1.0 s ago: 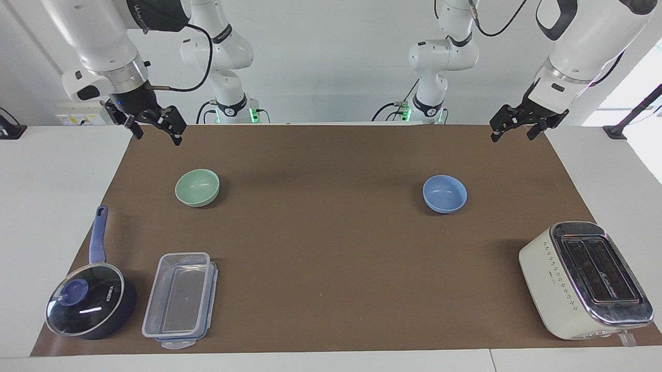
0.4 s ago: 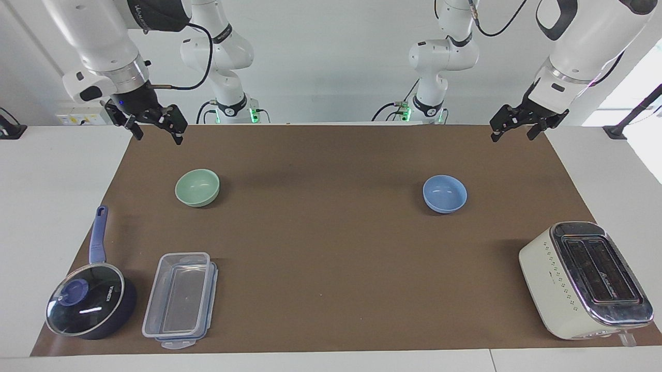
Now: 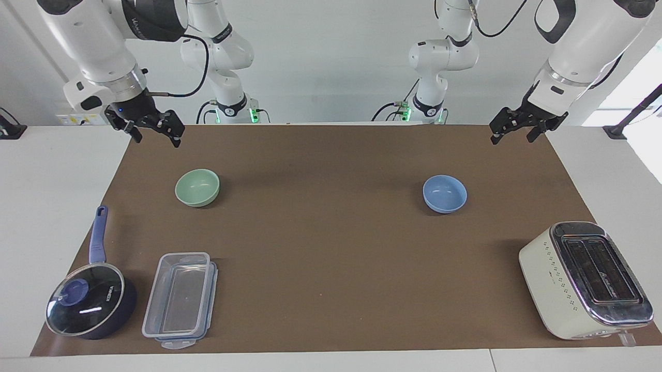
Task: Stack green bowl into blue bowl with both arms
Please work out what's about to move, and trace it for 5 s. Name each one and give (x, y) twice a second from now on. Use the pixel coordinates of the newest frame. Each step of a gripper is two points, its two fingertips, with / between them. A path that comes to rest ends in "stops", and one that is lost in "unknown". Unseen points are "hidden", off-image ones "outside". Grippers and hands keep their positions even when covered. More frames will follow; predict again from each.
green bowl: (197, 188) (197, 188) (197, 188) (197, 188) (197, 187) (197, 184) (188, 182) (177, 168) (201, 160) (239, 160) (278, 164)
blue bowl: (445, 194) (445, 194) (445, 194) (445, 194) (441, 194) (409, 190) (338, 185) stops
robot's left gripper: (496, 141)/(530, 139) (473, 182)/(502, 182) (458, 192)/(485, 194) (452, 190)/(477, 193) (460, 193)/(463, 194) (426, 192)/(427, 192) (356, 187)/(358, 187) (353, 189)/(355, 190) (347, 189)/(359, 190) (380, 179)/(409, 179) (471, 175)/(500, 176)
robot's right gripper: (141, 140)/(177, 144) (142, 160)/(174, 161) (155, 178)/(185, 178) (154, 192)/(183, 190) (169, 189)/(186, 188) (178, 185)/(180, 185) (166, 183)/(168, 183) (149, 169)/(151, 169) (176, 158)/(178, 158) (219, 156)/(221, 156) (275, 165)/(277, 165)

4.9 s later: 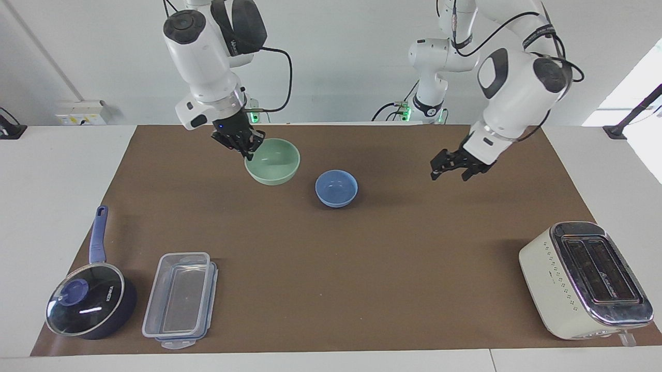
green bowl: (272, 162) (323, 175) (326, 180) (334, 181) stops
robot's left gripper: (464, 177)/(493, 178) (492, 144)/(526, 144) (495, 130)/(529, 129) (505, 136)/(539, 135) stops
robot's right gripper: (270, 163)/(272, 163) (302, 173)/(304, 173) (306, 179)/(307, 179) (312, 179)/(314, 179) (316, 182)/(317, 182) (314, 183)/(316, 183) (301, 179)/(323, 178) (254, 170)/(283, 171) (196, 170)/(227, 173) (152, 162)/(186, 169) (146, 153)/(180, 160)

